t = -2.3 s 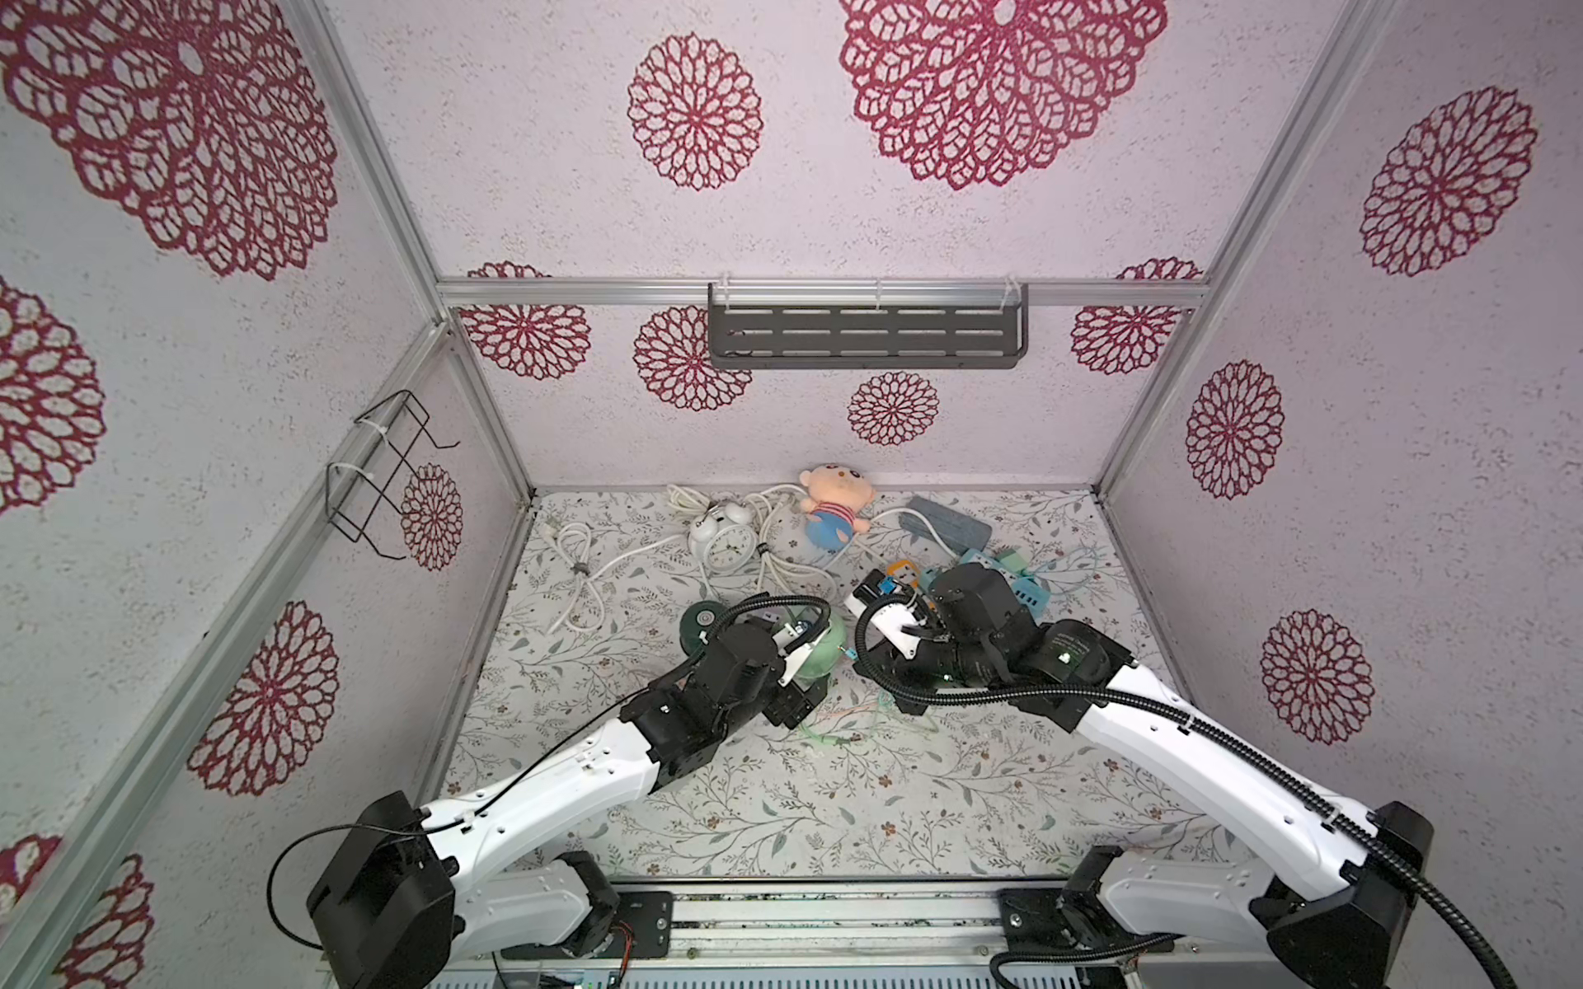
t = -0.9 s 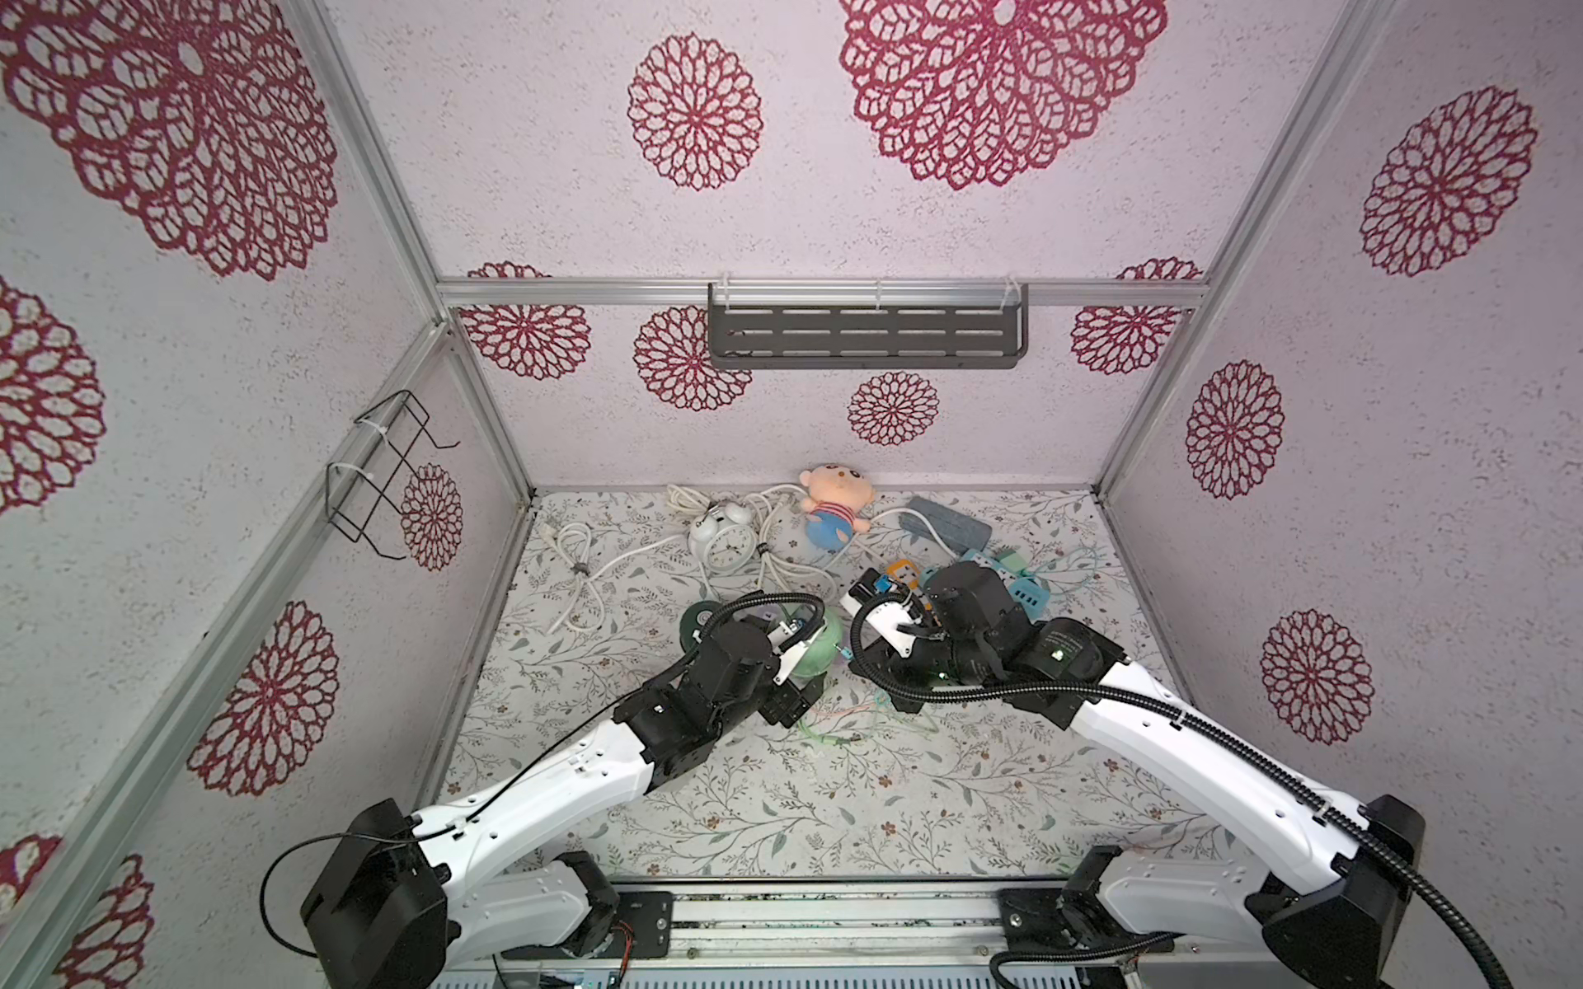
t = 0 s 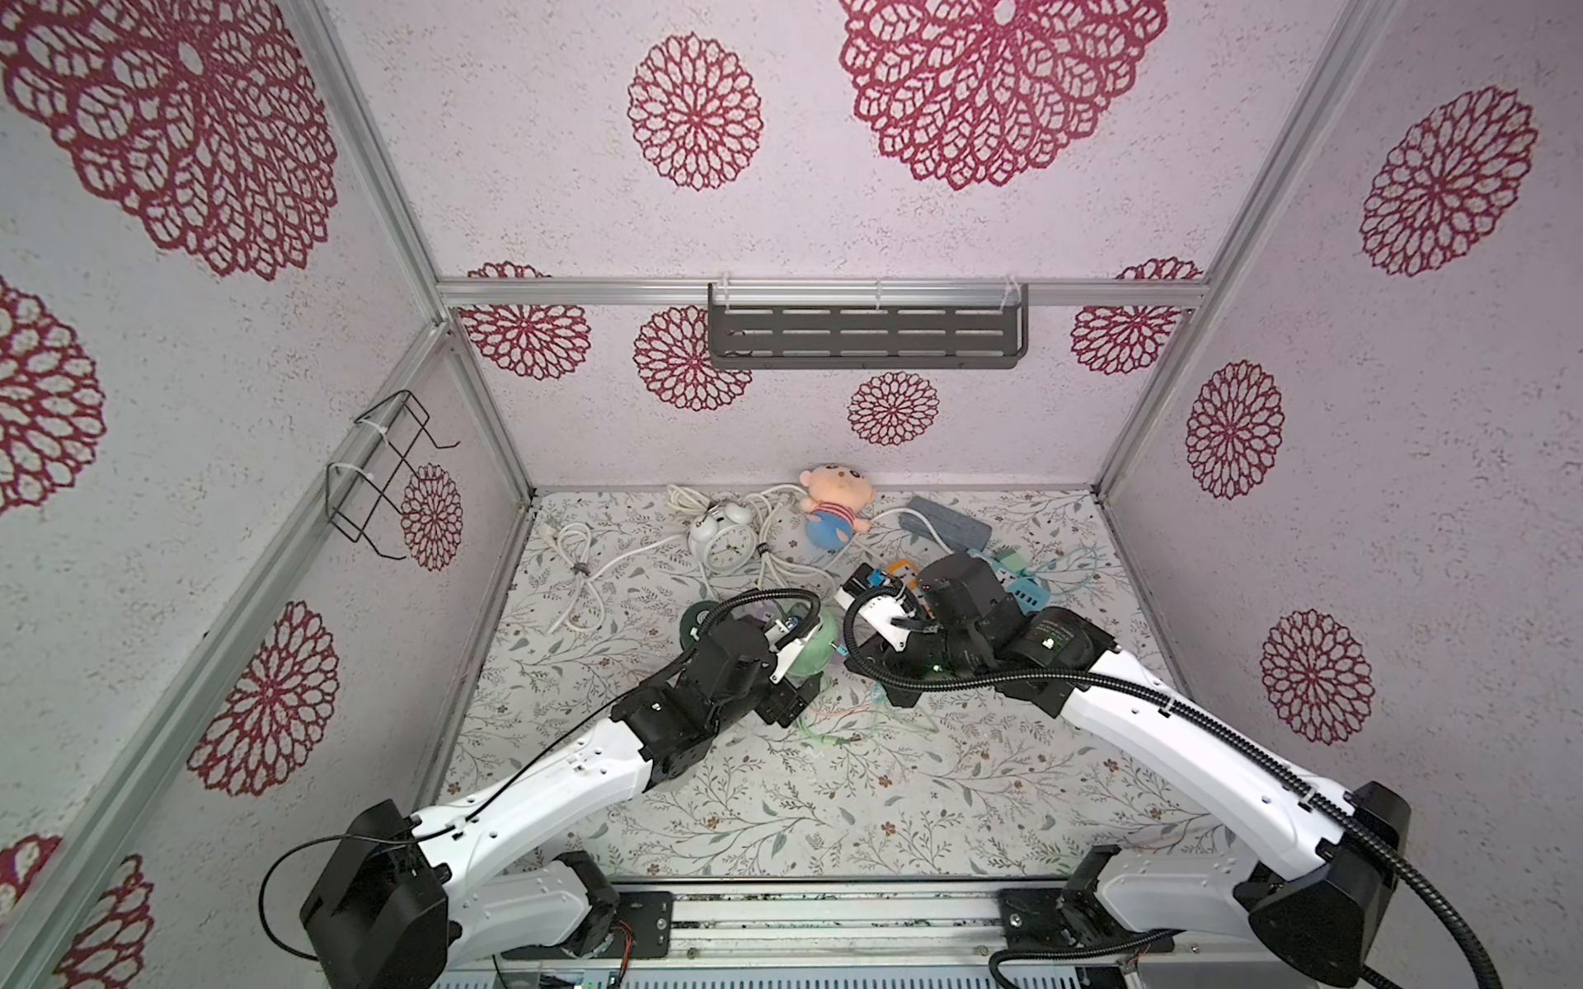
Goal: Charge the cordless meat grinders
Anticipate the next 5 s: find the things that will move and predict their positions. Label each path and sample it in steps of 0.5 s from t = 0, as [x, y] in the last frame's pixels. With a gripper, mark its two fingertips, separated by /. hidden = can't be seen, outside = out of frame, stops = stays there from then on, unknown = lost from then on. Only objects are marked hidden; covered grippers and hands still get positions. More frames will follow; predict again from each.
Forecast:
light green meat grinder: [809, 643] [809, 643] [811, 643] [816, 645] [823, 647] [831, 648] [837, 647] [841, 640] [839, 635] [846, 638] [902, 726]
teal charging cable: [888, 692] [888, 692] [888, 692] [890, 692] [896, 694] [902, 698] [910, 702] [925, 702] [918, 692] [920, 692] [969, 754]
robot's left gripper: [776, 631]/[820, 676] [775, 630]/[818, 677] [776, 629]/[819, 676] [781, 629]/[824, 676] [786, 629]/[829, 676] [785, 638]/[828, 686] [789, 644]/[834, 690] [809, 648]/[854, 695] [804, 643]/[852, 688] [809, 647]/[859, 689] [868, 712]/[904, 773]
robot's right gripper: [848, 665]/[850, 662] [846, 668]/[848, 665] [849, 665]/[851, 662] [854, 663]/[855, 661] [858, 664]/[860, 661] [861, 672]/[863, 669] [865, 675]/[867, 673] [892, 664]/[894, 663] [886, 653]/[888, 651] [888, 656]/[893, 651] [853, 621]/[873, 590]

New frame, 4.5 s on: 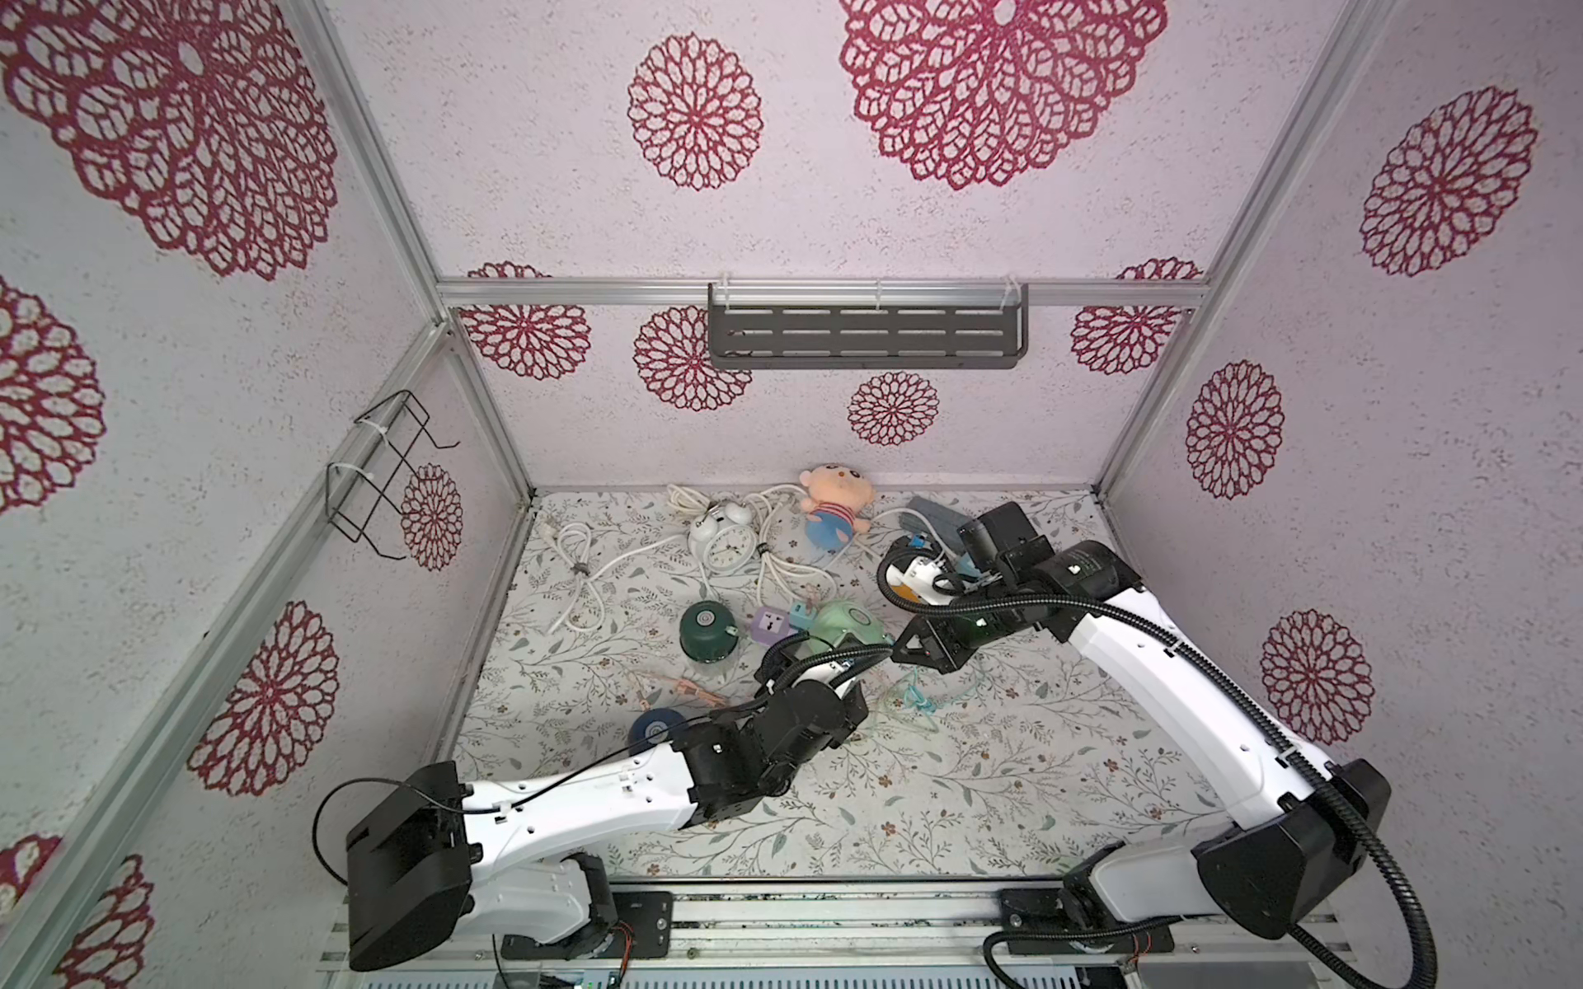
light green meat grinder: [846, 638] [902, 726] [876, 733] [856, 737] [844, 739] [835, 751] [826, 762] [819, 772] stops
teal charging cable: [920, 692] [969, 754] [977, 754] [979, 754] [971, 753] [964, 749] [958, 745] [953, 740] [956, 732] stops
robot's left gripper: [809, 647]/[859, 689] [868, 712]/[904, 773] [851, 708]/[891, 761] [828, 732]/[870, 773] [810, 727]/[860, 773] [804, 740]/[853, 791] [791, 760]/[840, 808] [787, 768]/[840, 816] [769, 792]/[823, 842] [736, 711]/[807, 735] [730, 624]/[793, 633]
robot's right gripper: [888, 656]/[893, 651] [853, 621]/[873, 590] [912, 600]/[940, 590] [905, 642]/[925, 638] [885, 683]/[907, 674] [880, 711]/[910, 696] [867, 751]/[897, 730] [867, 731]/[905, 707] [910, 647]/[950, 642] [1028, 555]/[1069, 574] [1017, 544]/[1050, 562]

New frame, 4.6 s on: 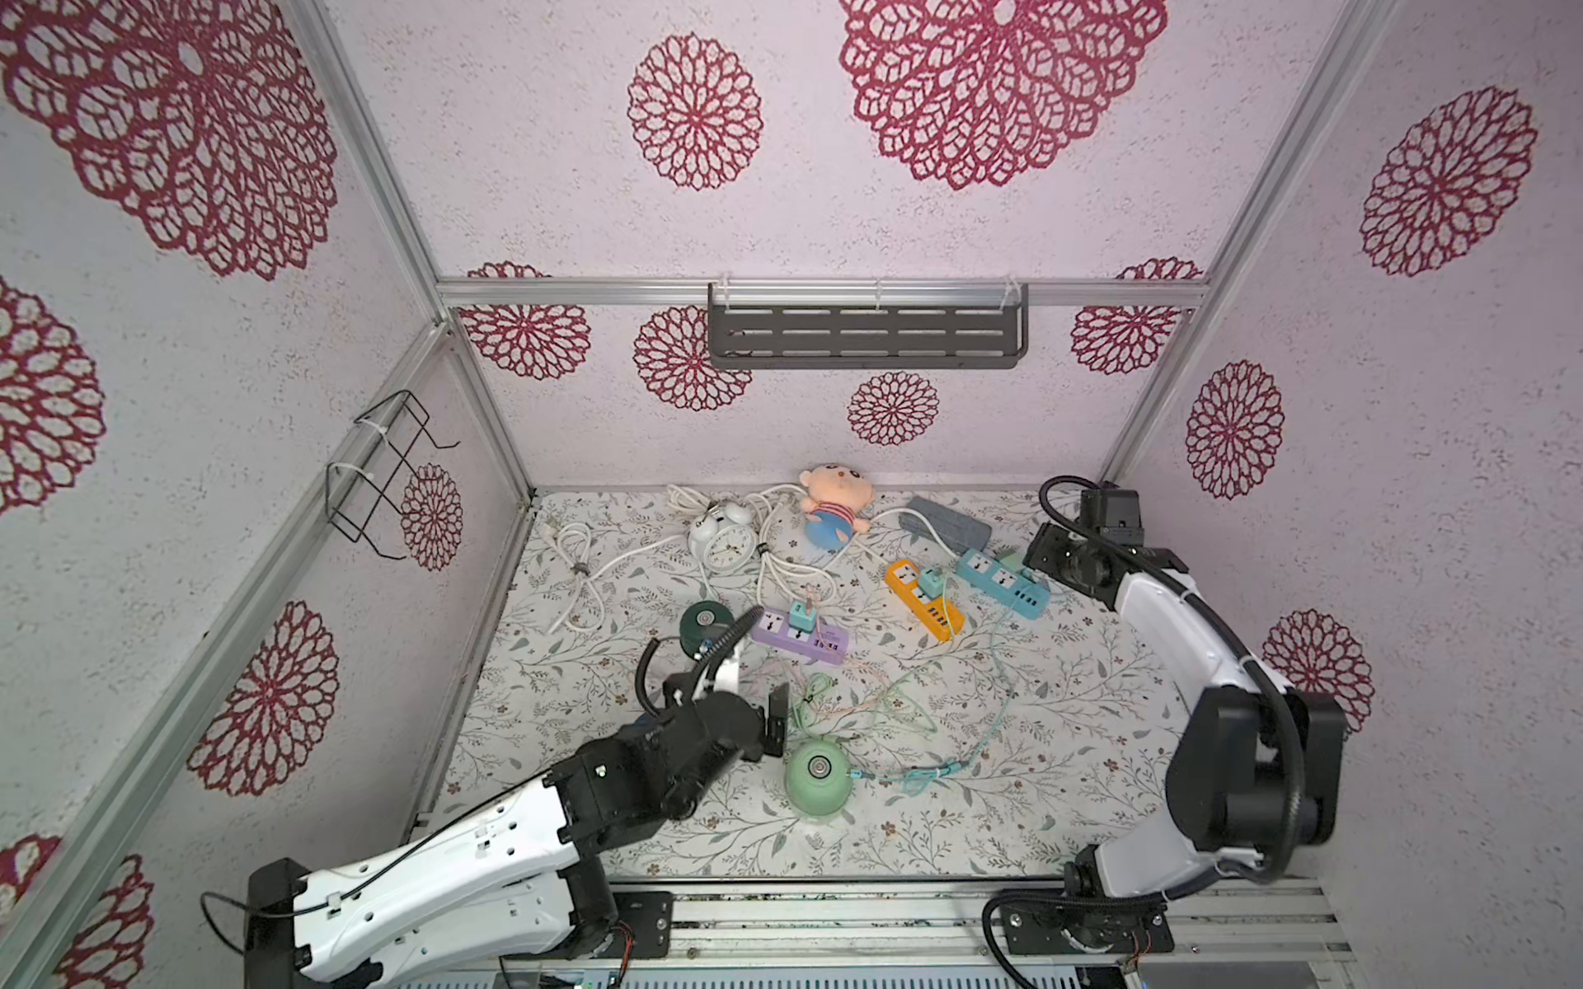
light green charger plug: [1012, 564] [1010, 569] [1008, 575] [1017, 579] [1009, 581] [1012, 584] [1019, 584] hidden hidden [868, 603] [868, 606]
blue power strip: [1002, 584] [992, 594] [983, 604] stops
robot's left gripper: [716, 677]/[788, 691] [736, 628]/[798, 639] [739, 627]/[799, 638] [745, 630]/[803, 641] [748, 632]/[807, 643] [758, 605]/[814, 613] [796, 537]/[848, 541] [800, 493]/[848, 488] [820, 536]/[856, 524] [853, 585]/[879, 575] [866, 598]/[878, 592]
robot's right gripper: [1031, 548]/[1069, 566] [1013, 554]/[1046, 572] [977, 585]/[1010, 604] [1011, 555]/[1044, 568] [998, 561]/[1036, 575] [1004, 567]/[1036, 579] [1011, 570]/[1034, 578] [971, 507]/[996, 506] [884, 572]/[903, 561] [858, 598]/[875, 584] [859, 605]/[876, 590]

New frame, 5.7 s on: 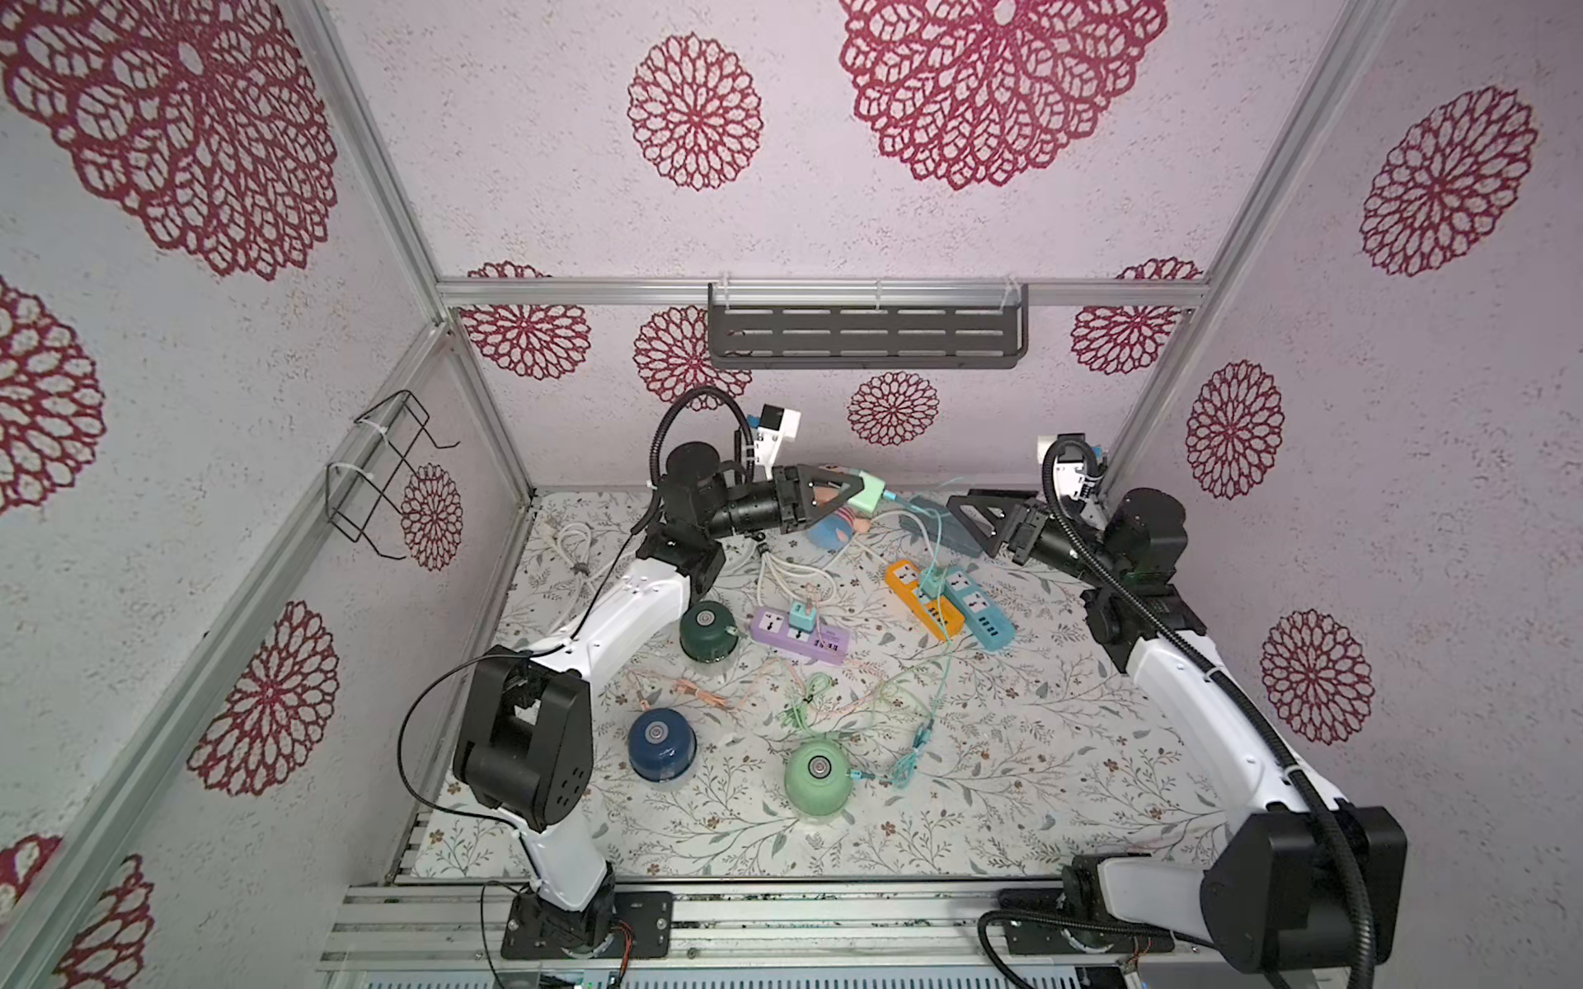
light green charger plug: [868, 492] [871, 460] [871, 465] [866, 465] [912, 476] hidden hidden hidden [989, 593] stops
teal charging cable: [927, 673] [918, 657] [918, 660] [918, 660] [927, 671] [950, 685] stops
robot's left gripper: [856, 488]/[859, 484] [861, 457]/[862, 452] [862, 463]/[863, 458] [861, 467]/[862, 461] [833, 485]/[844, 466] [777, 557]/[805, 546] [786, 591]/[809, 583] [794, 615]/[825, 610] stops
robot's right gripper: [952, 500]/[971, 493] [916, 483]/[914, 475] [880, 471]/[882, 468] [869, 466]/[869, 466] [884, 475]/[887, 477] [1012, 551]/[1029, 551] [989, 581]/[1005, 579] [973, 581]/[986, 575] [987, 593]/[1001, 587] stops

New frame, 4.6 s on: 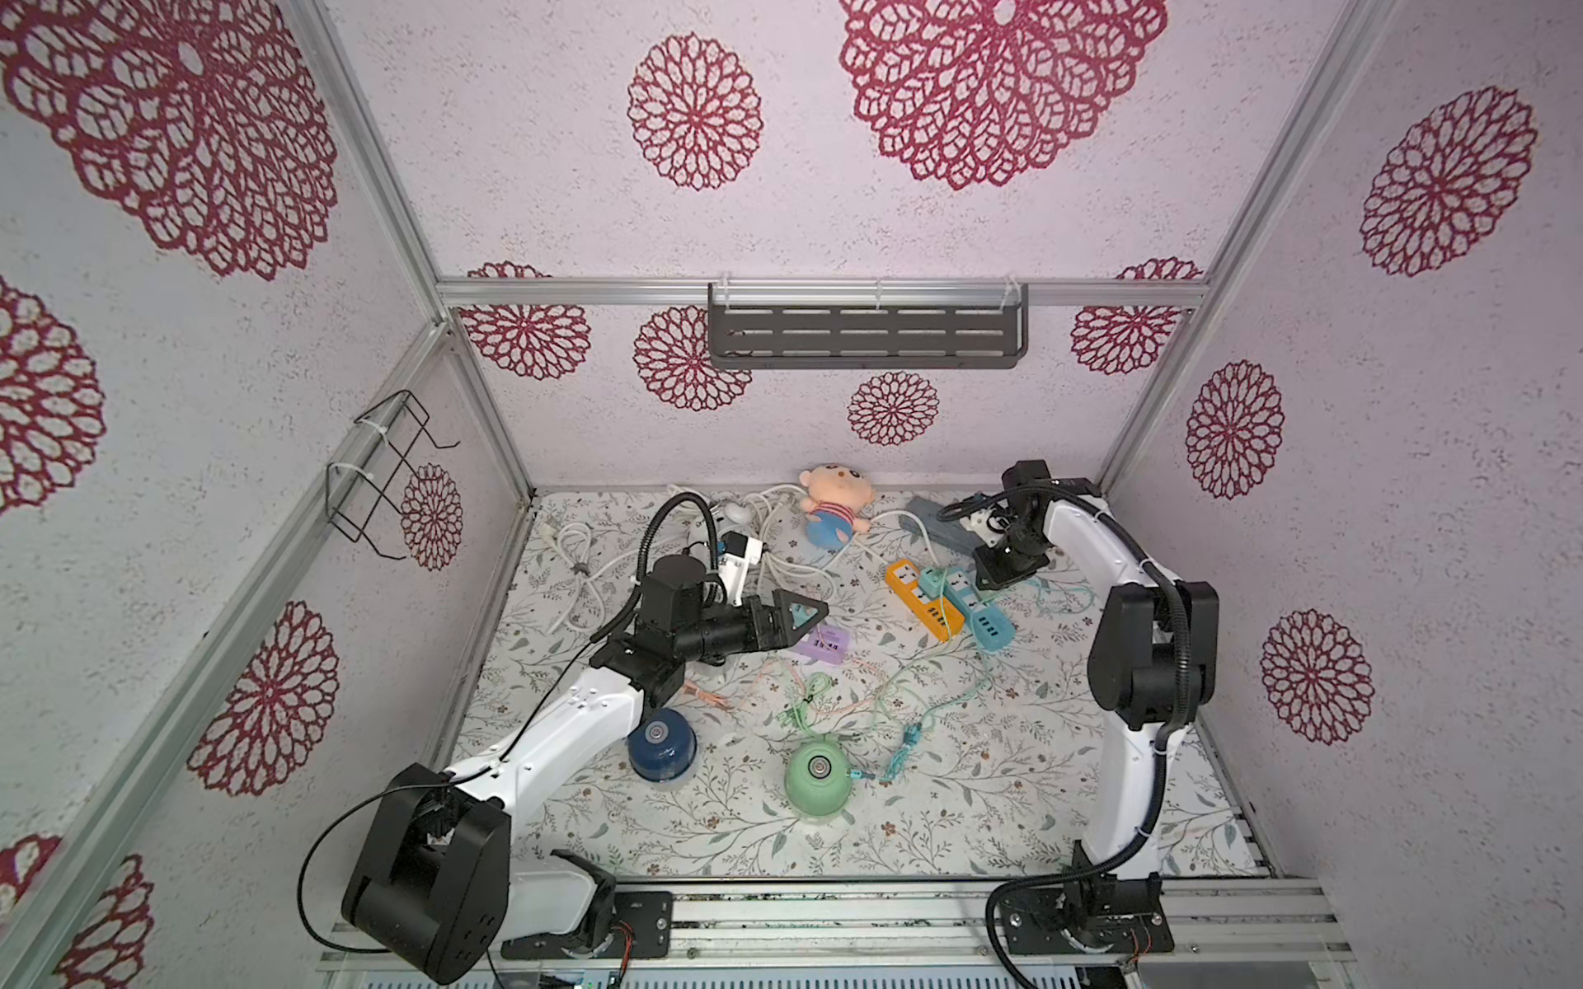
robot's left gripper: [791, 616]/[826, 610] [790, 622]/[824, 615] [789, 627]/[824, 620] [789, 627]/[824, 620] [789, 626]/[824, 619] [786, 626]/[822, 616] [739, 576]/[791, 566] [618, 514]/[694, 514] [525, 607]/[592, 589] [555, 635]/[617, 623] [545, 611]/[607, 597]
robot's right gripper: [982, 586]/[995, 581] [985, 588]/[998, 583] [987, 589]/[1000, 584] [984, 590]/[996, 585] [976, 590]/[989, 585] [973, 592]/[990, 585] [966, 577]/[1019, 563] [1020, 529]/[1090, 529] [1053, 579]/[1122, 592] [1039, 592]/[1105, 604] [1046, 590]/[1114, 601]

